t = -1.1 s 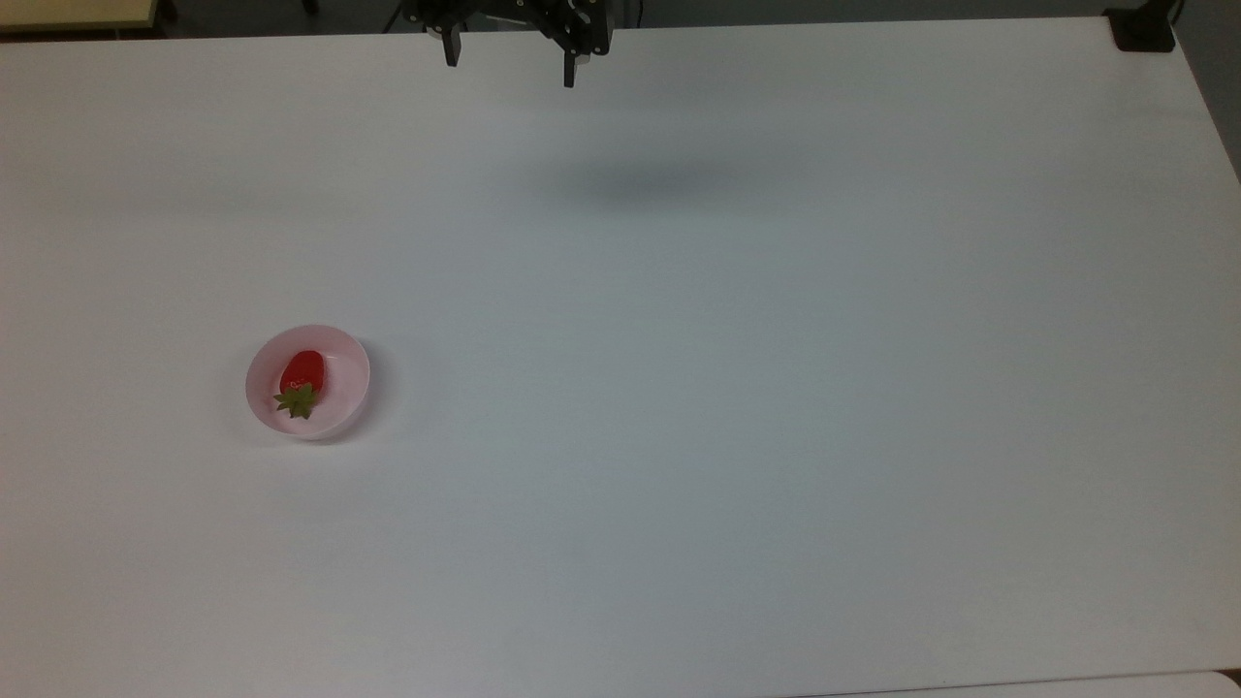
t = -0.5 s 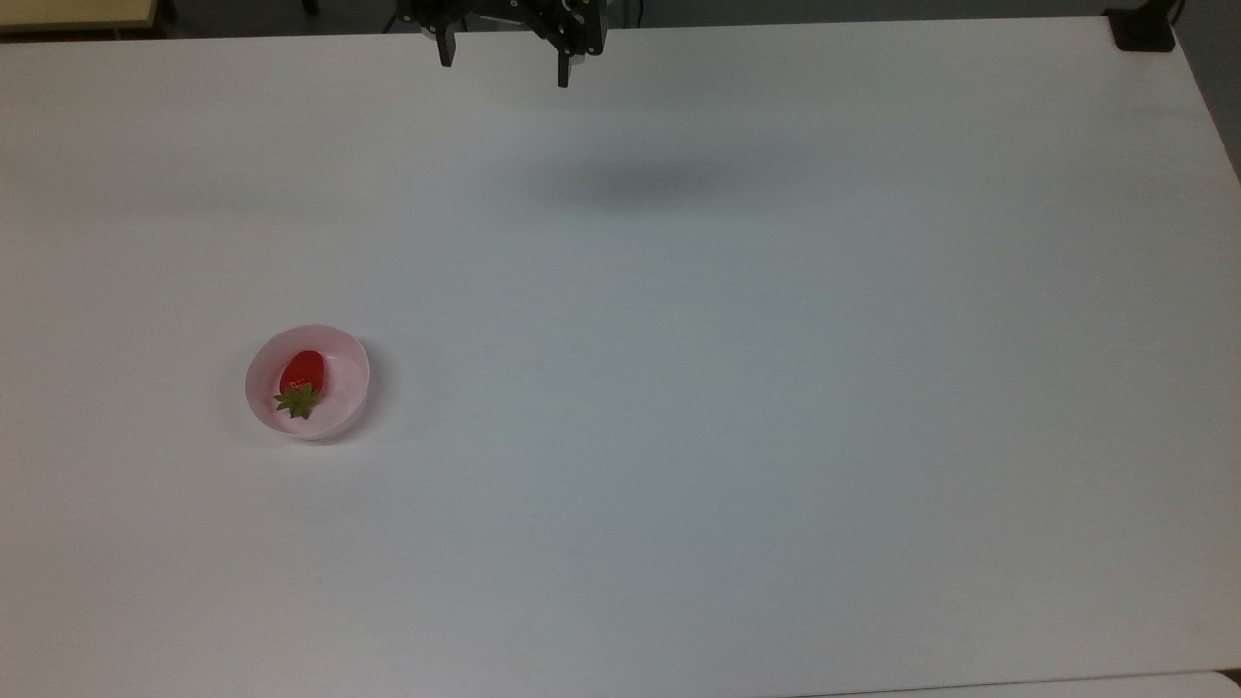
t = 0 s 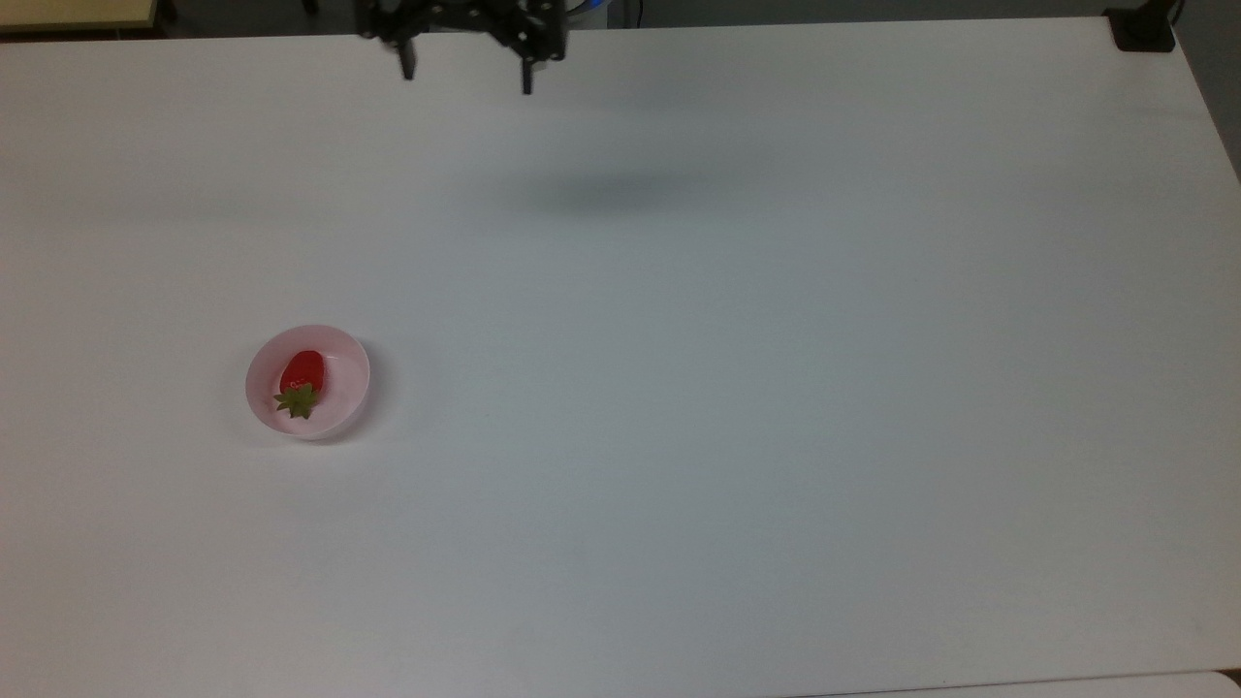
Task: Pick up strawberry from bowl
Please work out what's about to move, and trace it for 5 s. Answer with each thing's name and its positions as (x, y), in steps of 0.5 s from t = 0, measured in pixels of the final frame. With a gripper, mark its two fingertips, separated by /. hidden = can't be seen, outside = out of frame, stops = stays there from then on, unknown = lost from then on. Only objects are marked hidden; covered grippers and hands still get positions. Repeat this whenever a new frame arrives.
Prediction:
red strawberry: (301, 382) (301, 382) (301, 382) (301, 382) (298, 381) (296, 381) (296, 381) (271, 369) (218, 331) (123, 294) (113, 302)
gripper: (414, 72)/(521, 84) (317, 170)/(420, 177) (253, 290)/(348, 304) (257, 362)/(338, 379) (256, 367)/(325, 383) (271, 385)/(336, 399) (284, 391)/(324, 399) (262, 377)/(305, 386) (197, 335)/(241, 344) (108, 300)/(150, 307) (90, 307)/(139, 316)

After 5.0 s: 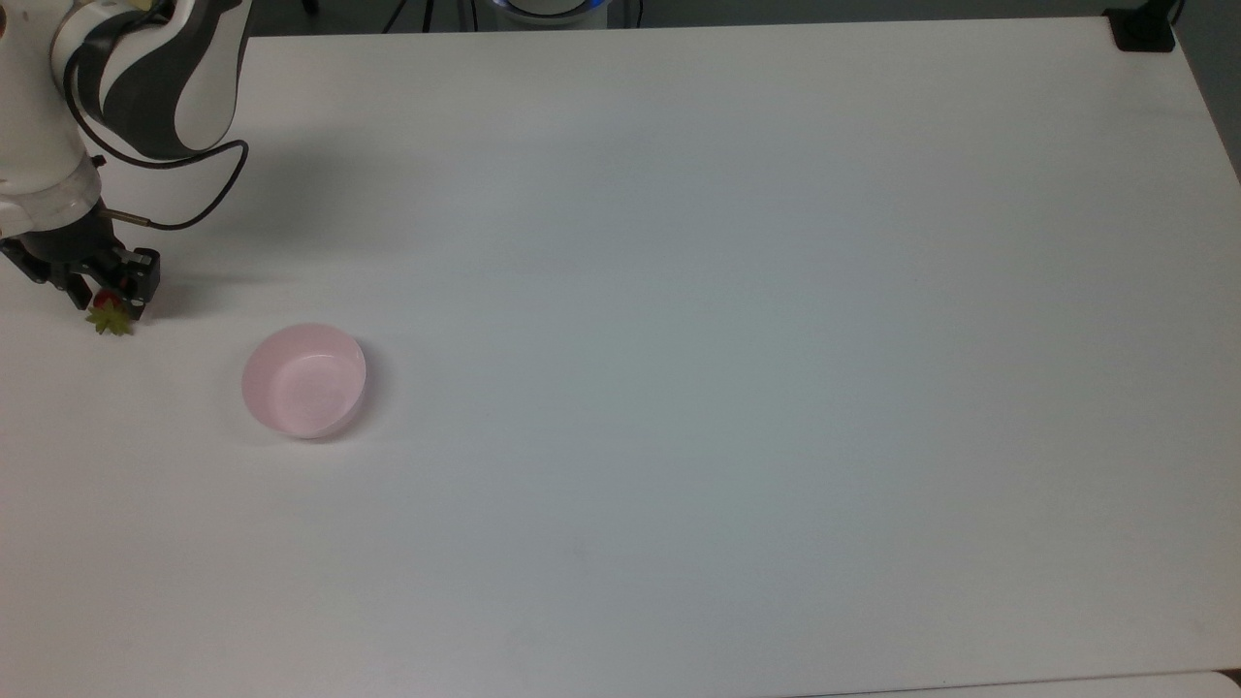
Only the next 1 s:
gripper: (90, 308)/(140, 317) (65, 302)/(148, 317) (230, 230)/(332, 236)

